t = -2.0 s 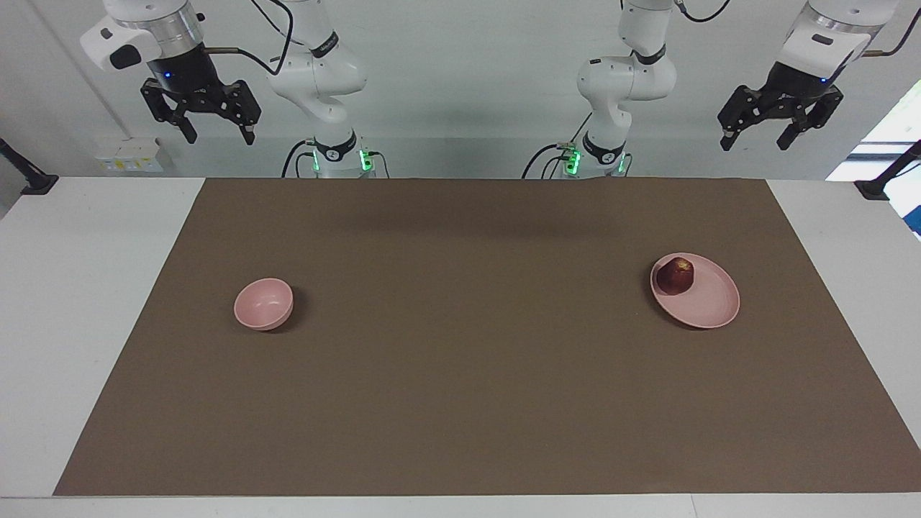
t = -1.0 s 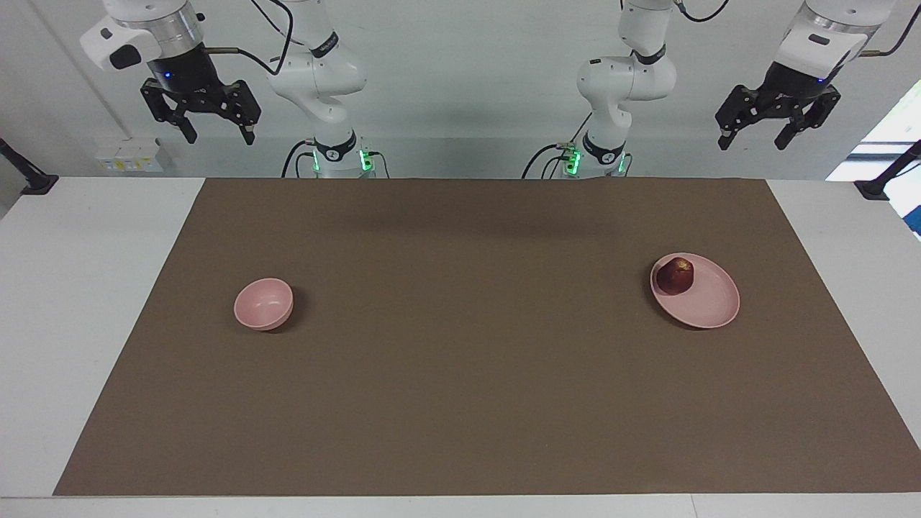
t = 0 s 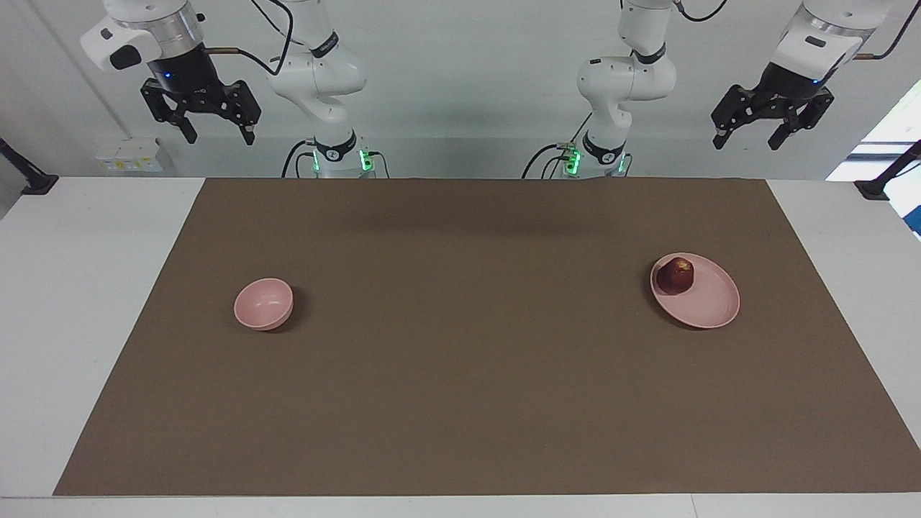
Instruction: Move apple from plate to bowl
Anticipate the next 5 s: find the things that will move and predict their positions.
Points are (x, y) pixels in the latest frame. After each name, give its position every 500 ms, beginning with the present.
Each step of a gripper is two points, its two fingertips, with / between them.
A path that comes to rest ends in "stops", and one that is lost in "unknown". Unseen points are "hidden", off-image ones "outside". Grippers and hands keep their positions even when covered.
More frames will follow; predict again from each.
dark red apple: (675, 275) (675, 275) (675, 275) (675, 275) (675, 275) (676, 276) (682, 280) (653, 266) (582, 254) (517, 238) (466, 223)
robot's left gripper: (720, 145)/(772, 145) (705, 177)/(754, 177) (682, 233)/(726, 233) (673, 260)/(712, 259) (663, 271)/(699, 271) (665, 275)/(692, 275) (670, 277)/(698, 277) (647, 260)/(673, 262) (578, 247)/(598, 254) (517, 229)/(532, 241) (461, 211)/(475, 224)
robot's right gripper: (195, 139)/(249, 141) (195, 139)/(249, 141) (195, 139)/(249, 141) (195, 139)/(249, 141) (195, 139)/(249, 141) (195, 139)/(249, 141) (195, 139)/(249, 141) (195, 139)/(249, 141) (216, 155)/(266, 152) (259, 188)/(299, 185) (316, 201)/(341, 210)

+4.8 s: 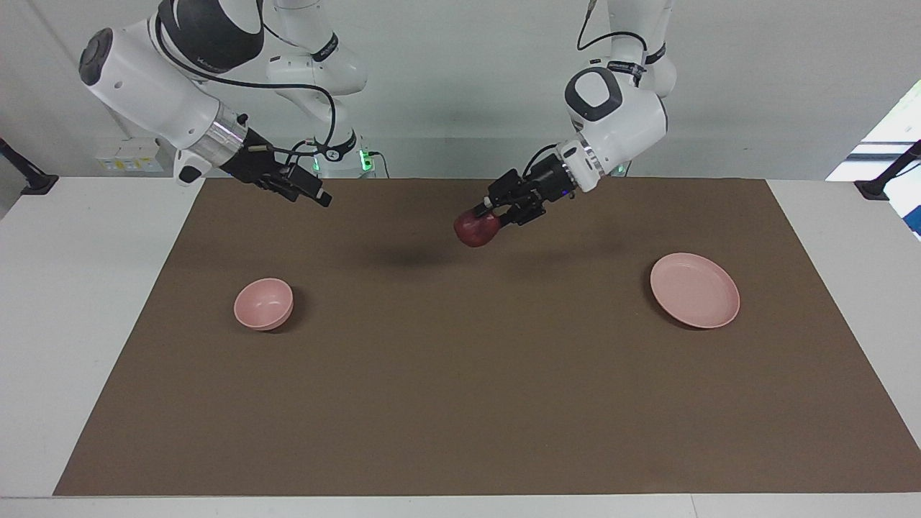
dark red apple: (476, 227) (448, 216) (440, 210) (436, 207) (439, 206) (442, 206) (442, 205) (443, 204) (443, 204) (442, 206) (420, 215)
robot's left gripper: (477, 216)/(491, 228) (445, 201)/(460, 216) (436, 193)/(452, 210) (435, 191)/(451, 208) (434, 191)/(450, 208) (438, 193)/(453, 209) (438, 193)/(453, 209) (438, 193)/(453, 209) (438, 193)/(454, 209) (439, 187)/(460, 210) (452, 196)/(472, 217)
robot's right gripper: (296, 197)/(327, 202) (341, 211)/(360, 227) (374, 205)/(391, 227) (397, 202)/(418, 223) (411, 203)/(432, 222) (423, 205)/(445, 225) (430, 205)/(453, 224) (432, 203)/(455, 222) (434, 204)/(454, 221) (434, 204)/(454, 221) (419, 212)/(438, 227)

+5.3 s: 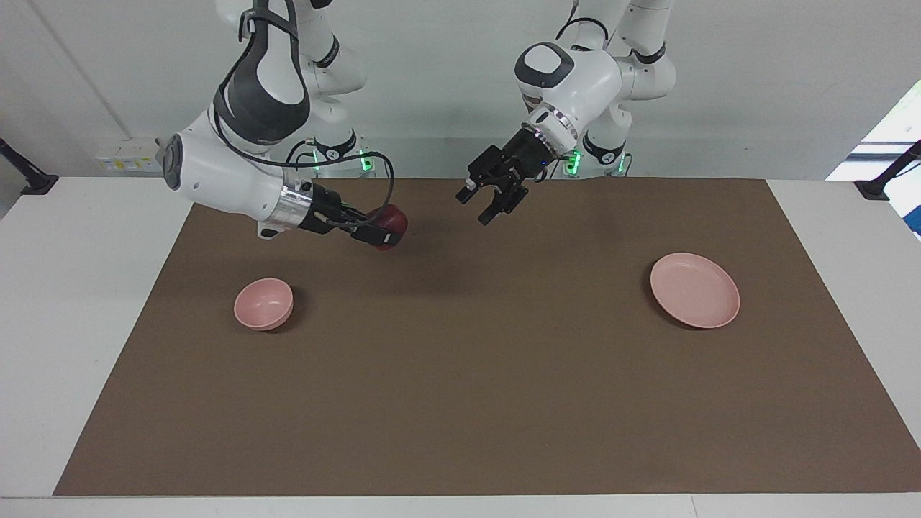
dark red apple: (386, 226) (299, 258) (262, 291) (260, 297) (260, 303) stops
robot's left gripper: (461, 202)/(480, 223) (479, 217)/(502, 236) (499, 225)/(529, 241) (574, 240)/(614, 247) (666, 215)/(715, 215) (712, 157)/(765, 158) (723, 155)/(775, 155) (725, 146)/(777, 146) stops
robot's right gripper: (376, 226)/(395, 240) (289, 260)/(318, 266) (249, 292)/(281, 293) (247, 299)/(280, 299) (247, 305)/(280, 305) stops

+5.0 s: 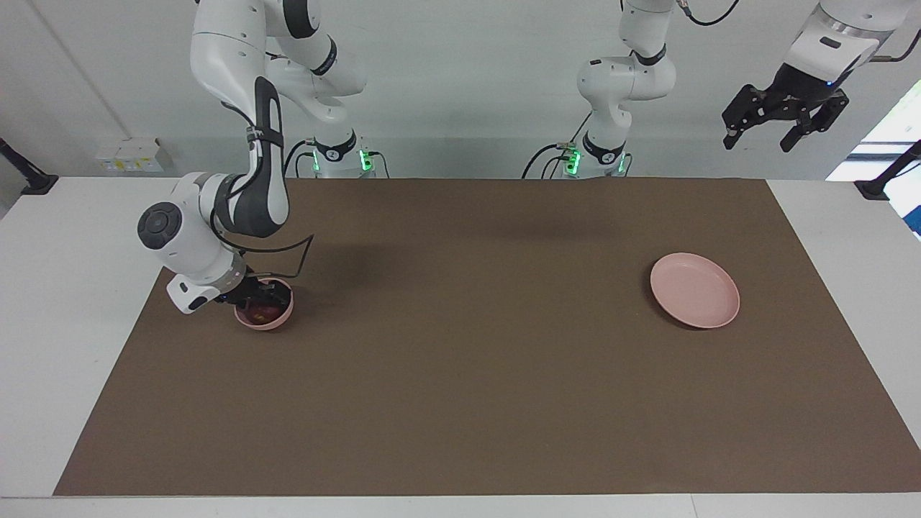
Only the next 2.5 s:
robot's right gripper: (245, 305)/(284, 305) (235, 295)/(277, 295) (225, 250)/(273, 252) (202, 185)/(254, 186) (199, 159)/(252, 160) (192, 156)/(244, 157)

